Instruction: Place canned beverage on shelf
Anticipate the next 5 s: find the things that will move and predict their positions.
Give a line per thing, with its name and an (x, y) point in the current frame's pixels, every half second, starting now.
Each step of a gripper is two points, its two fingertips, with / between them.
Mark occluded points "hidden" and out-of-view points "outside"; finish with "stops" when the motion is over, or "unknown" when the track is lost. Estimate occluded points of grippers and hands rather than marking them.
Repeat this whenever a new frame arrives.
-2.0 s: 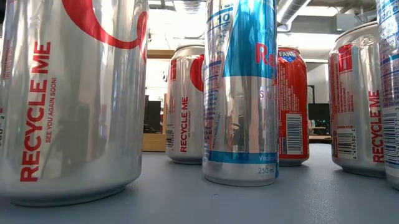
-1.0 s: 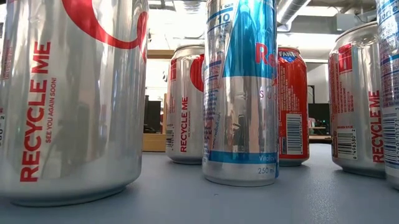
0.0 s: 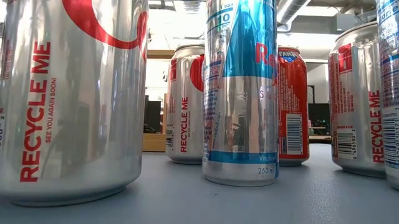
robot's left gripper: outside outside outside (46, 32)/(31, 11) outside outside outside outside outside outside outside

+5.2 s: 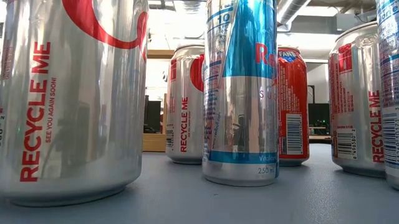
robot's right gripper: outside outside outside outside (190, 9)/outside outside outside outside outside outside outside

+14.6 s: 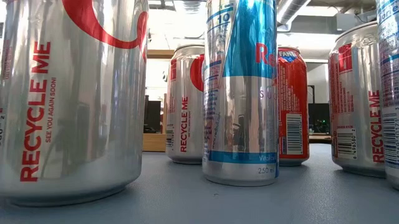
blue and silver Red Bull can: hidden (153, 1) (152, 1) (154, 2) (155, 3) (157, 5) (159, 14) (162, 26) (161, 59) (164, 88) (166, 105)
robot's left gripper: outside outside outside outside outside outside outside (163, 4)/outside (166, 53)/(163, 47) (170, 78)/(164, 73) (176, 87)/(170, 84)
robot's right gripper: outside outside outside outside outside outside outside/(168, 1) outside outside outside outside/(255, 6)

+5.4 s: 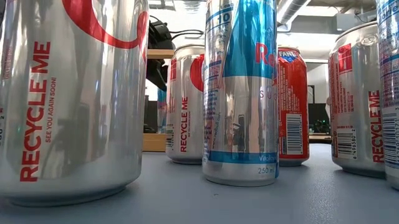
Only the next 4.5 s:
robot's left gripper: (174, 91)/(169, 88) (174, 94)/(168, 92) (172, 98)/(167, 96) (171, 99)/(166, 97) (171, 95)/(166, 93) (167, 88)/(162, 87) (165, 40)/(155, 27) outside outside outside
robot's right gripper: outside/(255, 4) outside/(255, 4) outside/(255, 4) outside/(255, 4) outside/(254, 4) outside/(255, 5) outside/(275, 1) outside outside outside

